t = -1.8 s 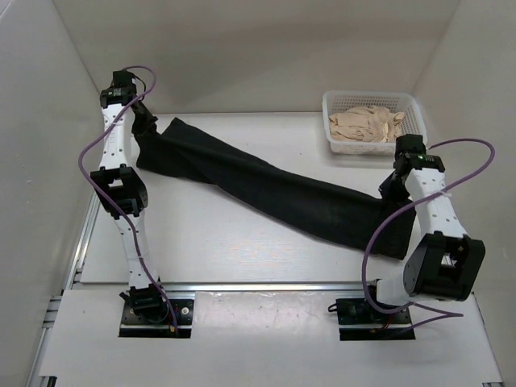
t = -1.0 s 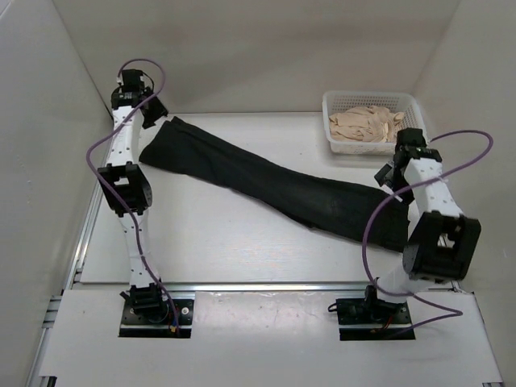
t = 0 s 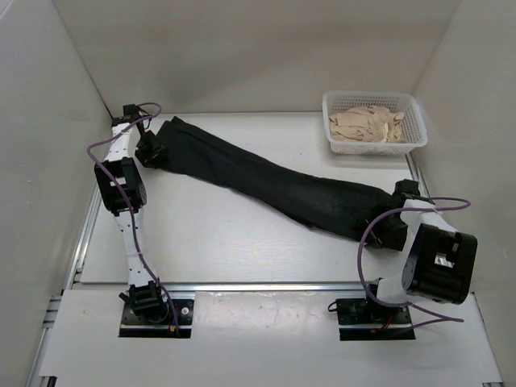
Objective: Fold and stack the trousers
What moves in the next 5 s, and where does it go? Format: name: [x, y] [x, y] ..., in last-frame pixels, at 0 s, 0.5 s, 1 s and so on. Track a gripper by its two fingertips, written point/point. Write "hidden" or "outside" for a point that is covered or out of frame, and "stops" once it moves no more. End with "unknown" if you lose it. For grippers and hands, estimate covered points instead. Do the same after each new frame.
black trousers: [277, 187] [282, 167] [283, 169] [283, 169] [282, 176] [276, 199] [281, 206] [292, 209] stops
robot's left gripper: [157, 168]/[167, 160] [165, 147]/[165, 147] [159, 148]/[166, 141] [162, 148]/[169, 141] [160, 152]/[162, 151] [135, 200]/[137, 198] [134, 154]/[136, 153] [230, 170]/[232, 170] [252, 193]/[255, 193] [259, 172]/[261, 172] [260, 208]/[281, 208]
robot's right gripper: [355, 228]/[366, 244] [374, 200]/[374, 201] [377, 202]/[377, 203] [376, 206]/[377, 207] [379, 207]/[379, 208] [377, 231]/[377, 232] [380, 203]/[400, 225] [385, 195]/[405, 218] stops

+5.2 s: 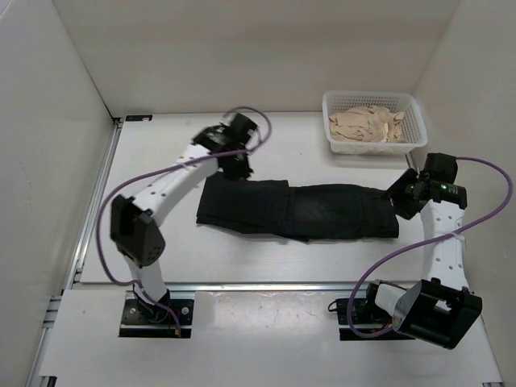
black trousers: [295, 210] [295, 208] [295, 208] [295, 208] [295, 208] [295, 208] [295, 208] [292, 208] [261, 195] [254, 187] [267, 196]
robot's left gripper: [242, 179]/[245, 179] [186, 197]/[186, 197] [179, 194]/[179, 194] [179, 193]/[179, 193] [183, 186]/[190, 183] [196, 200]/[208, 196] [192, 201]/[213, 194] [208, 209]/[208, 209] [181, 160]/[182, 160] [212, 144]/[213, 144] [265, 168]/[265, 168]
robot's right gripper: [381, 198]/[392, 209] [280, 208]/[280, 208] [279, 221]/[279, 221] [278, 231]/[278, 231] [280, 225]/[280, 225] [297, 197]/[297, 197] [302, 200]/[302, 200] [303, 201]/[303, 201] [313, 205]/[313, 205] [333, 213]/[343, 217] [320, 211]/[335, 220]

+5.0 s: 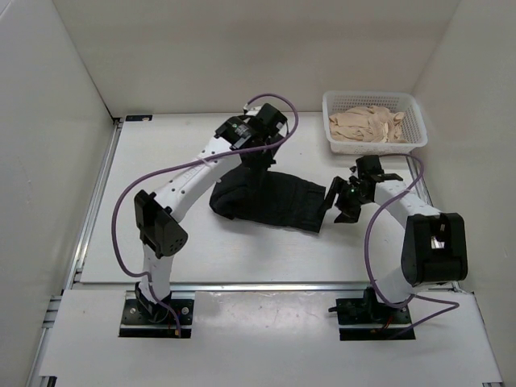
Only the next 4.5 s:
black trousers: [267, 196] [275, 200] [284, 204] [284, 202] [283, 199] [284, 196] [287, 196] stops
robot's left gripper: [262, 166]/[263, 166] [287, 171]/[288, 171] [308, 186]/[308, 186] [309, 197]/[330, 198] [249, 147]/[263, 143] [231, 159]/[245, 155] [251, 180]/[251, 180] [253, 206]/[253, 206] [255, 211]/[255, 211] [216, 157]/[237, 155]
robot's right gripper: [319, 210]/[334, 220] [336, 220]/[338, 221] [329, 220]/[329, 220] [332, 217]/[332, 217] [325, 204]/[346, 216] [324, 204]/[324, 204] [329, 202]/[338, 205] [325, 194]/[325, 194] [324, 217]/[324, 217] [349, 156]/[378, 166]

